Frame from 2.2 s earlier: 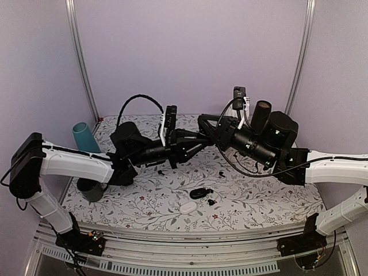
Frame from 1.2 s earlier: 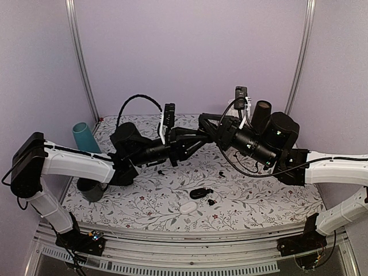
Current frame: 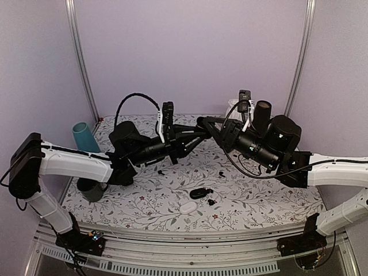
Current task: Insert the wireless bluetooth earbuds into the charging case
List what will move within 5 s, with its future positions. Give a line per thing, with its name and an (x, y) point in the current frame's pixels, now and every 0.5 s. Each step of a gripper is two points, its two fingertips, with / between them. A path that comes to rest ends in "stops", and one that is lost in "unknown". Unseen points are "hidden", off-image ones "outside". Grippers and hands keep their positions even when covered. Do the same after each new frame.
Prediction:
open black charging case: (204, 128) (203, 128) (203, 128) (199, 122) (196, 120) (193, 131) (192, 139) (194, 139) stops
robot's left gripper: (203, 130)/(205, 134) (203, 132)/(204, 136) (202, 132)/(204, 136) (197, 123)/(199, 127) (194, 123)/(195, 128) (190, 136)/(190, 143) (189, 142)/(189, 149) (190, 139)/(191, 146) (193, 141)/(194, 149) stops
robot's right gripper: (203, 122)/(205, 122) (200, 124)/(203, 123) (200, 126)/(205, 125) (203, 129)/(210, 128) (210, 127)/(217, 125) (206, 127)/(215, 122) (209, 135)/(216, 127) (202, 148)/(206, 143) (201, 140)/(203, 139) (200, 138)/(201, 138) (197, 142)/(198, 141)

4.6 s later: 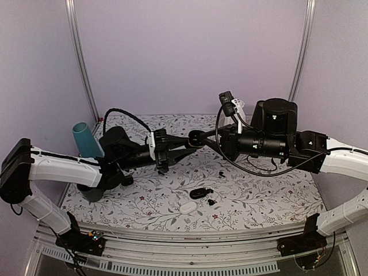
robot's right gripper: (199, 138)/(200, 138) (197, 142)/(198, 141) (200, 143)/(203, 141) (198, 144)/(202, 141) (194, 144)/(200, 140) (195, 143)/(199, 140) (197, 140)/(198, 139) (206, 136)/(207, 136) (202, 139)/(206, 138) (197, 140)/(201, 138) (197, 139)/(199, 138)

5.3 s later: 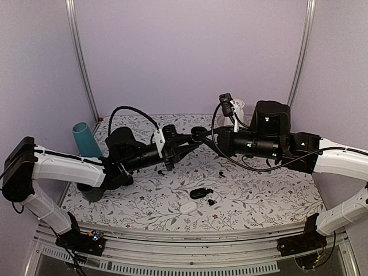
open black charging case: (199, 135) (200, 138) (201, 139) (201, 138) (200, 137) (202, 137) (203, 137) (205, 138) (207, 141) (208, 142) (208, 144)
robot's left gripper: (196, 139)/(198, 145) (197, 141)/(199, 148) (198, 142)/(200, 149) (198, 141)/(200, 147) (197, 139)/(200, 146) (198, 141)/(201, 147) (201, 145)/(203, 152) (204, 141)/(204, 147) (206, 145)/(206, 151) stops
robot's right gripper: (198, 137)/(200, 137) (198, 139)/(202, 138) (196, 142)/(201, 140) (197, 140)/(200, 140) (199, 138)/(201, 138) (204, 138)/(204, 138) (204, 139)/(207, 140) (204, 135)/(209, 134) (206, 140)/(211, 137) (207, 144)/(212, 139) (215, 137)/(219, 130)

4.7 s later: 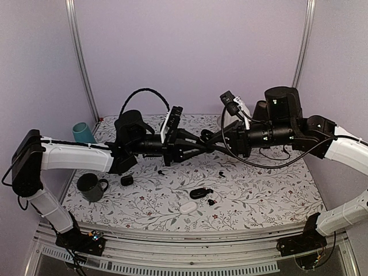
open black charging case: (208, 141) (208, 147) stops
robot's right gripper: (208, 143)/(214, 137) (215, 140)/(219, 132) (210, 149)/(212, 141) (208, 149)/(211, 142) (208, 147)/(211, 140) (204, 148)/(207, 142) (202, 147)/(204, 142) (203, 145)/(204, 143) (204, 143)/(205, 142) stops

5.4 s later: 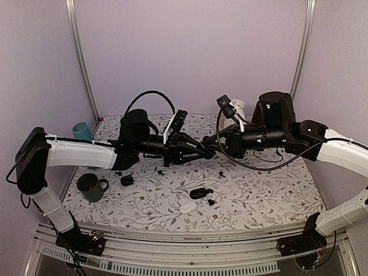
open black charging case: (209, 148) (206, 147) (202, 143) (197, 139) (196, 138) (197, 137) stops
robot's left gripper: (205, 150)/(204, 154) (203, 151)/(202, 155) (198, 144)/(199, 148) (193, 140)/(193, 146) (193, 141)/(194, 146) (193, 140)/(194, 146) (194, 141)/(196, 147) (196, 142)/(198, 148) stops
robot's right gripper: (206, 143)/(208, 141) (210, 138)/(212, 136) (210, 139)/(212, 138) (210, 140)/(211, 139) (206, 141)/(207, 140) (204, 139)/(206, 138) (202, 141)/(205, 140) (200, 139)/(206, 140) (200, 136)/(208, 137) (201, 133)/(209, 133) (202, 132)/(210, 132)

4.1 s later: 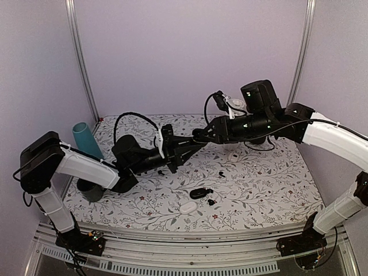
open black charging case: (200, 137) (200, 136) (199, 136) (199, 136) (199, 136) (200, 136) (200, 137) (196, 137) (185, 130) (176, 124) (174, 125)
robot's left gripper: (198, 140)/(200, 146) (198, 141)/(200, 146) (197, 140)/(199, 145) (197, 138)/(199, 143) (197, 139)/(199, 144) (198, 140)/(200, 145) (198, 141)/(201, 146) (195, 139)/(197, 144) (181, 129)/(183, 134) (173, 128)/(176, 132) (171, 129)/(174, 133)
robot's right gripper: (199, 136)/(208, 136) (202, 132)/(210, 132) (202, 133)/(210, 133) (201, 136)/(209, 136) (201, 136)/(209, 137) (200, 139)/(207, 139) (197, 142)/(204, 142) (208, 130)/(217, 130) (221, 139)/(234, 138) (219, 163)/(229, 162) (216, 174)/(223, 172)

